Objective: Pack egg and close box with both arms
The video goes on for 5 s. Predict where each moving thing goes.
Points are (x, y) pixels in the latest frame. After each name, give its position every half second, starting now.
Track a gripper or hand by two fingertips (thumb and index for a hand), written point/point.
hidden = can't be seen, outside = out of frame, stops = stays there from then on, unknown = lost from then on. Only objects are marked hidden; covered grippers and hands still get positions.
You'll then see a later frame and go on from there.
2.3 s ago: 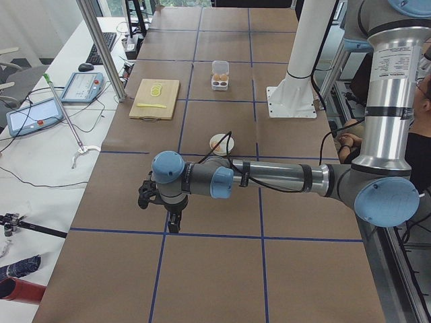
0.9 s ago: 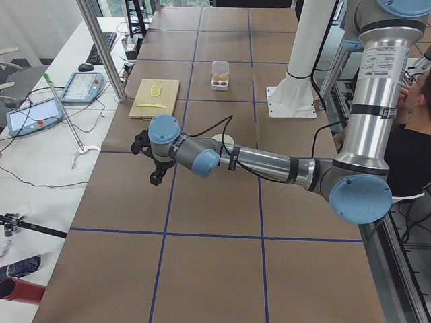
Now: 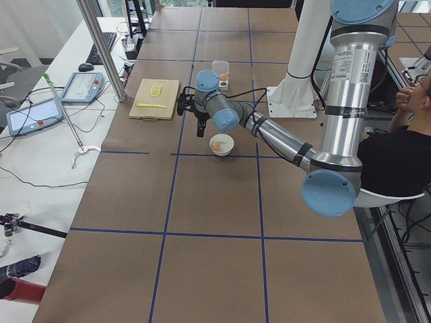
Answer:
robot's left gripper: (198, 137)/(202, 120) (215, 138)/(215, 123) (220, 145)/(220, 133) (218, 147)/(219, 135) (217, 148)/(217, 136) (218, 150)/(218, 139) (220, 152)/(220, 140) (220, 153)/(220, 141) (220, 153)/(220, 142) (220, 153)/(220, 143) (219, 150)/(219, 145)

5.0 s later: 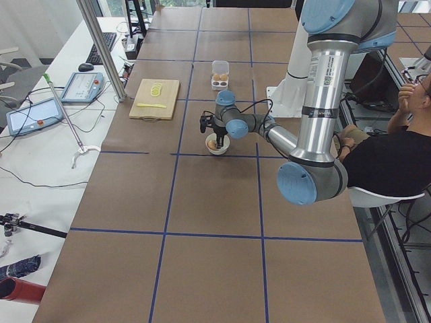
brown egg: (211, 144) (211, 144) (211, 144) (211, 145) (210, 145) (209, 145) (209, 144) (210, 136) (211, 120) (213, 99) (215, 79)
hand on the left: (344, 139)/(338, 141) (344, 139)/(338, 141) (344, 139)/(338, 141) (343, 137)/(336, 138) (342, 134)/(335, 136) (341, 132)/(335, 133) (340, 129)/(334, 131) outside outside outside (345, 139)/(339, 142)
hand on the right: (411, 91)/(416, 83) (387, 95)/(388, 93) (363, 99)/(360, 103) (351, 124)/(345, 127) (347, 129)/(340, 131) (344, 126)/(337, 128) (342, 122)/(335, 125) outside outside outside (349, 133)/(341, 135)
robot's left gripper: (219, 150)/(219, 145) (219, 149)/(219, 144) (218, 152)/(218, 139) (216, 153)/(216, 141) (213, 154)/(213, 143) (212, 153)/(212, 144) (211, 152)/(211, 143) (213, 145)/(213, 136) (209, 119)/(209, 109) (212, 93)/(211, 83) (218, 83)/(217, 73)

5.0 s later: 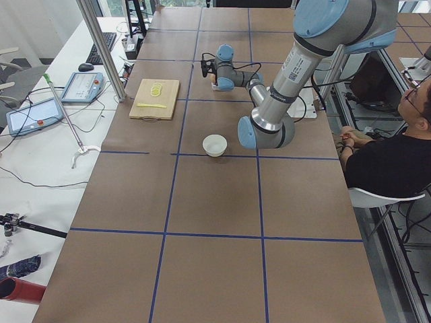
robot's left gripper: (218, 83)/(217, 73) (219, 80)/(217, 70) (219, 82)/(217, 72) (220, 81)/(218, 67) (218, 81)/(216, 67) (207, 87)/(206, 73) (185, 93)/(187, 79) (172, 100)/(177, 87) (168, 103)/(175, 91) (167, 111)/(175, 99) (170, 124)/(177, 111)
robot's right gripper: (209, 9)/(209, 6) (210, 10)/(209, 6) (210, 10)/(209, 6) (209, 9)/(208, 6) (206, 7)/(206, 4) (206, 16)/(207, 14) (214, 37)/(214, 37) (219, 54)/(219, 54) (221, 62)/(221, 62) (220, 71)/(220, 71) (220, 77)/(220, 77)

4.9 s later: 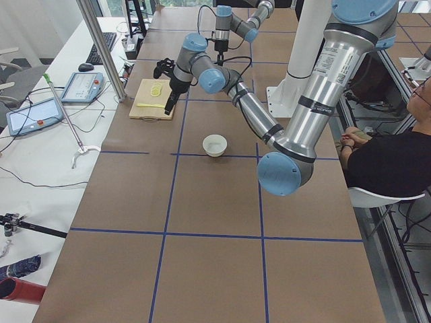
robot's left gripper: (168, 118)/(175, 105) (167, 148)/(176, 134) (154, 177)/(165, 161) (149, 195)/(163, 177) (159, 207)/(172, 187) (163, 226)/(173, 204) (166, 230)/(177, 208) (169, 234)/(180, 212) (170, 234)/(181, 212) (170, 235)/(180, 211) (171, 234)/(177, 210)
robot's right gripper: (220, 77)/(220, 77) (213, 69)/(214, 67) (202, 45)/(202, 38) (208, 21)/(205, 15) (212, 12)/(209, 7) (212, 10)/(210, 4) (212, 8)/(210, 3) (212, 7)/(211, 2) (212, 6)/(212, 1) (215, 5)/(215, 0) (215, 5)/(215, 0)

